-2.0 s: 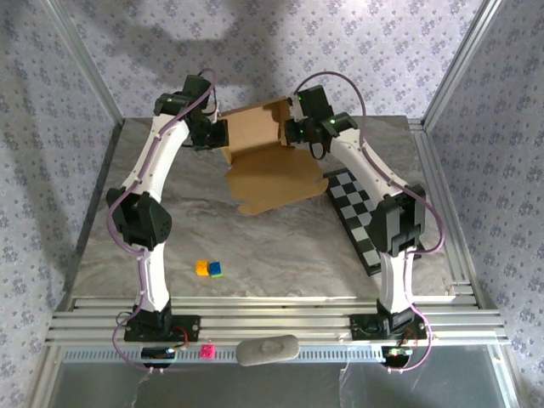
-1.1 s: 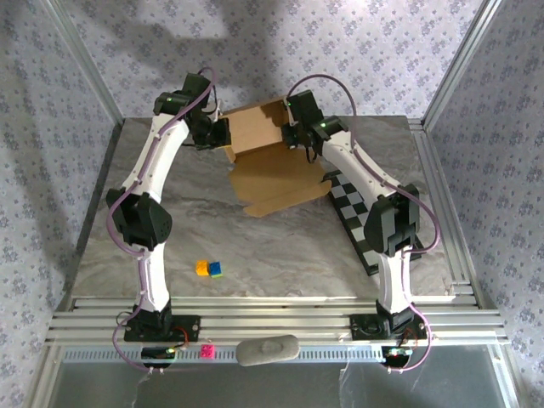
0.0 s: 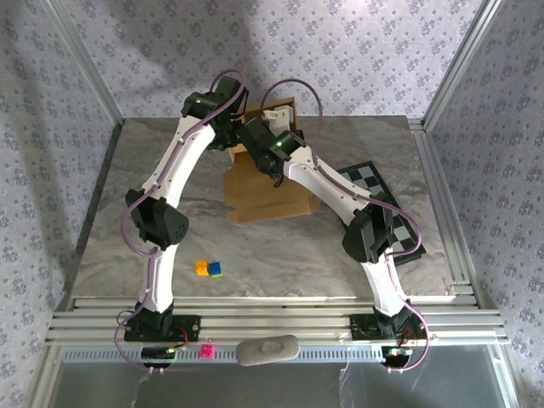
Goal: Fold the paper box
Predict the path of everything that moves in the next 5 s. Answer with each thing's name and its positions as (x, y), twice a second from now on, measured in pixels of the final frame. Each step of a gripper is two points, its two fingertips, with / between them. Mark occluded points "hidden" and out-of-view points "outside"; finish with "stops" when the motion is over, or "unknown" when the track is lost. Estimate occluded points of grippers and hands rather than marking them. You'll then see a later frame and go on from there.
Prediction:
robot's left gripper: (226, 143)/(227, 143) (226, 143)/(227, 143) (215, 144)/(215, 144) (216, 146)/(217, 146) (225, 148)/(226, 147) (225, 146)/(226, 146) (225, 146)/(226, 146) (228, 147)/(229, 147) (226, 144)/(227, 144) (231, 143)/(232, 142) (233, 141)/(234, 141)
robot's right gripper: (301, 136)/(301, 136) (301, 138)/(302, 138) (305, 118)/(324, 119) (325, 119)/(342, 125) (308, 117)/(314, 126) (296, 122)/(299, 130) (286, 130)/(294, 133) (283, 136)/(297, 134) (293, 126)/(294, 126) (301, 123)/(302, 123) (303, 122)/(304, 122)

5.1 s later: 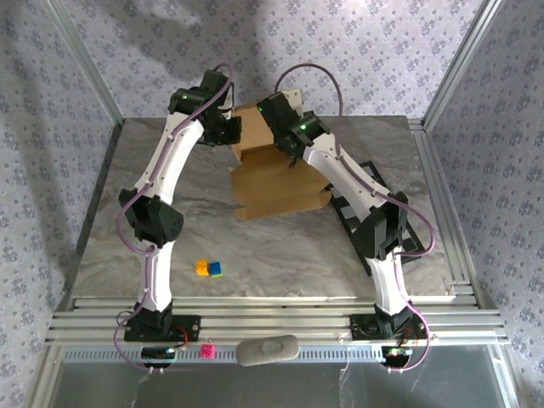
brown cardboard box: (277, 160) (281, 157) (285, 154) (283, 154) (276, 156) (271, 157) (270, 156) (267, 158) (263, 164) stops
robot's left gripper: (233, 141)/(234, 141) (235, 141)/(236, 141) (237, 140)/(238, 140) (238, 139)/(239, 139) (232, 137)/(233, 136) (225, 139)/(226, 139) (223, 141)/(224, 140) (220, 143)/(221, 143) (217, 148)/(218, 147) stops
robot's right gripper: (304, 122)/(305, 122) (306, 120)/(309, 120) (308, 114)/(316, 113) (310, 112)/(310, 112) (307, 112)/(308, 112) (300, 118)/(300, 118) (297, 115)/(306, 114) (292, 113)/(304, 111) (291, 117)/(303, 115) (296, 125)/(307, 124) (279, 123)/(289, 121)

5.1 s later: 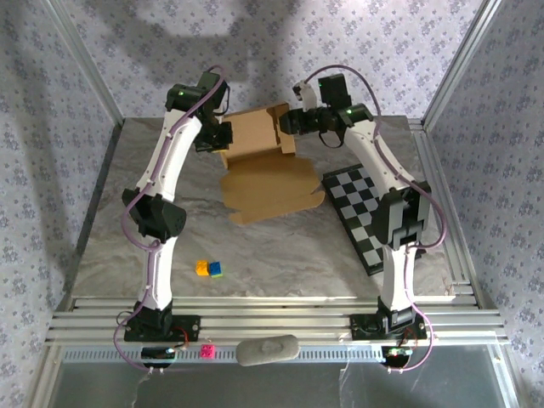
robot's right gripper: (279, 125)/(288, 123) (284, 123)/(286, 123) (292, 122)/(293, 122) (295, 123)/(296, 123) (288, 126)/(295, 124) (290, 134)/(298, 132) (295, 130)/(295, 130) (298, 129)/(298, 129) (294, 131)/(295, 130) (292, 133)/(301, 131) (296, 130)/(296, 130)

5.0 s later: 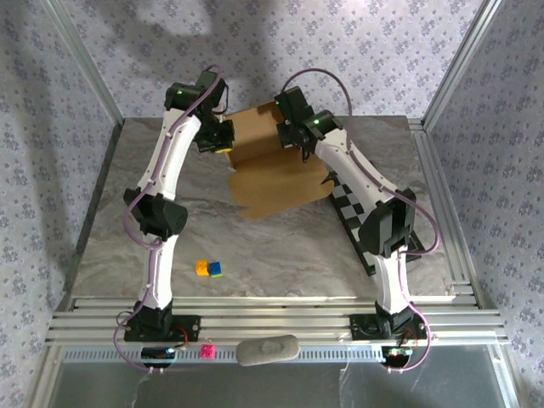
brown cardboard box: (275, 161) (269, 167) (263, 170) (267, 171) (270, 173) (278, 176) (276, 187) (276, 191) stops
robot's left gripper: (225, 150)/(226, 150) (223, 150)/(224, 150) (221, 151)/(222, 151) (215, 152)/(230, 149) (217, 145)/(233, 141) (206, 136)/(222, 131) (200, 145)/(219, 139) (198, 158)/(218, 152) (203, 177)/(224, 171) stops
robot's right gripper: (296, 130)/(296, 130) (297, 134)/(297, 134) (294, 142)/(294, 142) (301, 146)/(301, 146) (308, 152)/(308, 152) (317, 183)/(317, 183) (301, 212)/(301, 212) (294, 219)/(294, 219) (289, 217)/(296, 225) (286, 200)/(297, 216) (298, 162)/(318, 170)

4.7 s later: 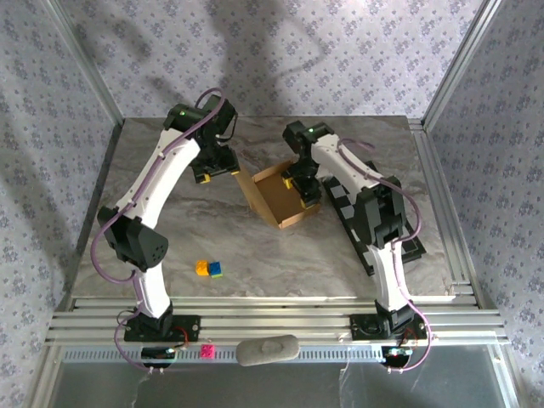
brown cardboard box: (275, 191) (275, 191) (275, 191) (272, 185) (268, 179) (265, 174) (265, 174) (265, 174) (264, 175) (262, 176) (260, 177)
robot's left gripper: (210, 179)/(231, 173) (203, 176)/(225, 172) (195, 178)/(217, 173) (196, 178)/(218, 173) (192, 183)/(212, 179) (198, 180)/(217, 177) (210, 178)/(226, 178) (215, 177)/(226, 178) (217, 174)/(223, 174) (218, 172)/(220, 172) (215, 169)/(218, 169)
robot's right gripper: (292, 188)/(304, 204) (302, 168)/(320, 170) (299, 178)/(309, 178) (305, 181)/(305, 181) (300, 209)/(301, 209) (296, 188)/(309, 200) (310, 144)/(325, 149) (288, 141)/(301, 139) (277, 141)/(287, 138) (281, 145)/(284, 144) (284, 147)/(284, 147)

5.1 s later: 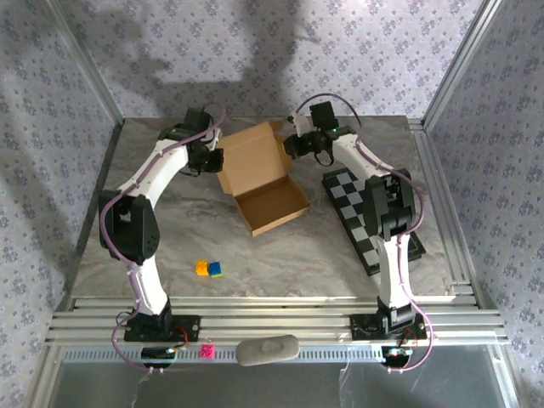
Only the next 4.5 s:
brown cardboard box: (259, 178) (254, 179) (253, 179) (253, 181) (253, 183) (253, 183) (251, 182) (249, 183) (246, 185) (245, 185)
robot's right gripper: (284, 148)/(284, 148) (280, 156)/(281, 156) (280, 158)/(280, 158) (285, 159)/(291, 161) (302, 127)/(317, 137) (296, 151)/(305, 166) (284, 156)/(291, 173) (278, 154)/(284, 172) (275, 158)/(280, 176) (272, 158)/(275, 177)

